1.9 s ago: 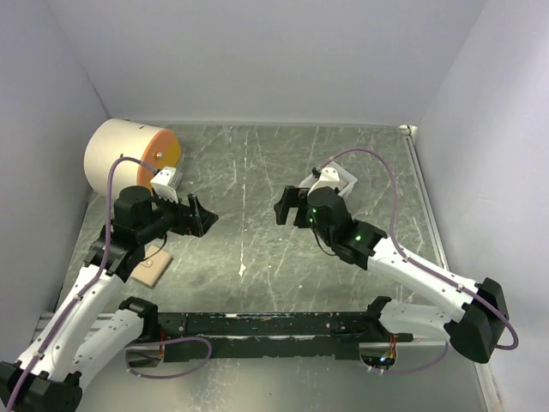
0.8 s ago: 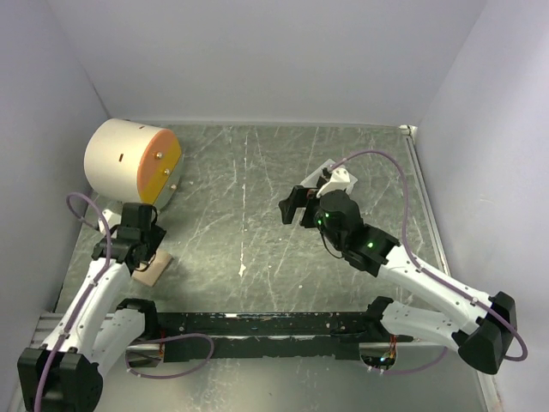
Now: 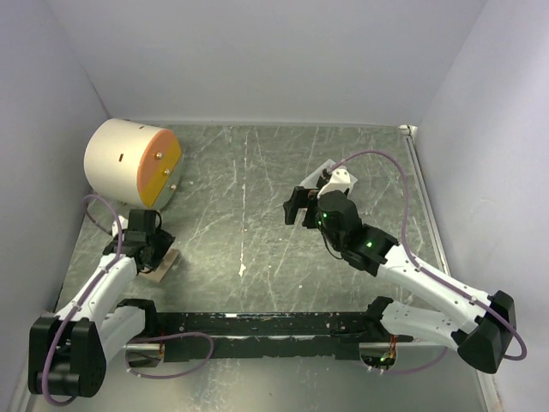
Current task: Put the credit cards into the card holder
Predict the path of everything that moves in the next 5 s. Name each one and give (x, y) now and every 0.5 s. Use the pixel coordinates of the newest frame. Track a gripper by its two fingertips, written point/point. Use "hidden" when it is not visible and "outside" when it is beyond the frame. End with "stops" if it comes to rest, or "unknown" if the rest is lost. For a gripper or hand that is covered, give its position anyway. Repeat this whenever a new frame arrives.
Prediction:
tan card holder: (159, 264) (186, 259) (208, 256) (208, 256) (211, 255) (223, 251) (245, 250) (245, 254) stops
robot's left gripper: (162, 258)/(172, 241) (192, 254)/(205, 237) (220, 236)/(236, 226) (186, 254)/(201, 244) (185, 268)/(199, 259) (206, 255)/(211, 253) (231, 247)/(231, 247) (222, 246)/(228, 243) (229, 263)/(231, 263) (229, 250)/(231, 249) (227, 256)/(228, 256)
robot's right gripper: (285, 203)/(317, 203) (286, 204)/(317, 206) (284, 207)/(314, 208) (270, 220)/(285, 219) (269, 219)/(283, 218) (266, 215)/(281, 212) (256, 226)/(269, 220) (249, 240)/(261, 233) (249, 238)/(260, 233) (257, 257)/(267, 252) (244, 250)/(254, 244)

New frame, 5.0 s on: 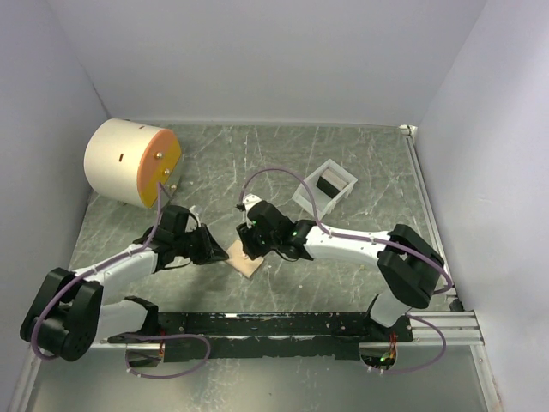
tan card holder: (244, 258) (244, 258) (244, 258) (243, 257) (252, 247) (240, 249) (240, 249) (243, 247) stops
robot's left gripper: (227, 256)/(228, 256) (229, 259)/(229, 259) (229, 260)/(229, 259) (227, 260)/(229, 258) (217, 244)/(227, 238) (207, 246)/(219, 241) (210, 255)/(221, 250) (219, 257)/(225, 253) (229, 253)/(232, 250) (232, 246)/(236, 243) (221, 250)/(226, 247)
robot's right gripper: (245, 250)/(254, 244) (240, 258)/(248, 251) (243, 254)/(248, 249) (246, 250)/(248, 249) (261, 239)/(263, 238) (244, 236)/(246, 236) (268, 238)/(270, 238) (278, 243)/(281, 243) (258, 225)/(270, 223) (238, 238)/(248, 236) (244, 244)/(256, 242)

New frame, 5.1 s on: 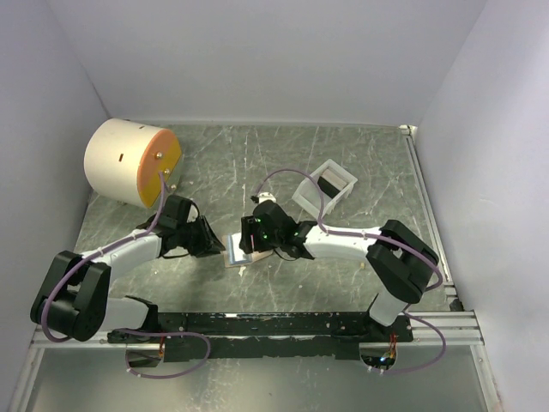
tan card holder: (247, 249) (247, 249) (247, 249) (247, 250) (245, 253) (244, 256) stops
robot's left gripper: (220, 251)/(224, 248) (213, 253)/(218, 250) (208, 249)/(213, 246) (208, 253)/(213, 249) (210, 254)/(215, 250) (212, 253)/(217, 249) (217, 250)/(219, 249) (222, 246)/(223, 245) (229, 243)/(230, 242) (247, 240)/(249, 239) (252, 240)/(254, 239)
robot's right gripper: (241, 245)/(256, 241) (230, 247)/(251, 241) (231, 249)/(252, 242) (232, 251)/(251, 244) (232, 253)/(250, 247) (234, 254)/(247, 250) (236, 255)/(246, 253) (238, 253)/(246, 252) (237, 253)/(246, 251) (246, 240)/(264, 237) (254, 234)/(269, 231)

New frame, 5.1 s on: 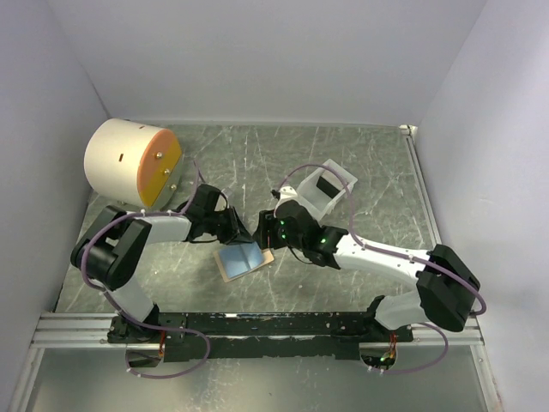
robot's left gripper: (252, 241)/(254, 240) (253, 244)/(255, 243) (249, 237)/(253, 235) (234, 241)/(242, 238) (212, 233)/(229, 233) (204, 231)/(222, 232) stops
robot's right gripper: (254, 235)/(269, 232) (255, 234)/(269, 230) (276, 199)/(291, 196) (300, 181)/(314, 176) (317, 178)/(331, 171) (322, 185)/(334, 178) (325, 185)/(336, 178) (329, 183)/(337, 177) (330, 182)/(336, 178) (331, 179)/(335, 177) (331, 175)/(333, 174)

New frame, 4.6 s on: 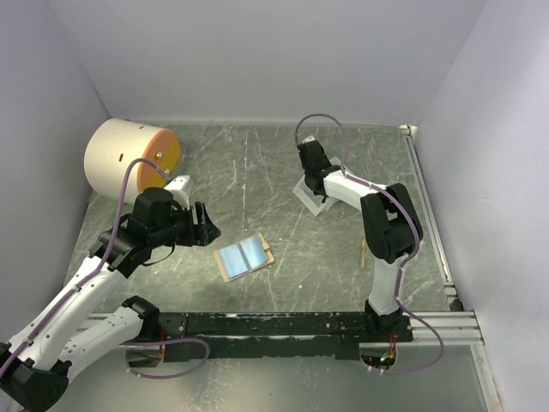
black credit card: hidden hidden hidden hidden (262, 222) (247, 241) stops
robot's left gripper: (202, 231)/(220, 232) (202, 231)/(220, 232) (209, 233)/(218, 233) (224, 253)/(224, 253) (226, 261)/(226, 261) (223, 266)/(223, 266) stops
robot's right gripper: (331, 178)/(335, 175) (330, 175)/(331, 174) (324, 168)/(325, 167) (301, 179)/(302, 179) (268, 215)/(269, 216) (246, 243)/(247, 243) (246, 240)/(246, 240) stops

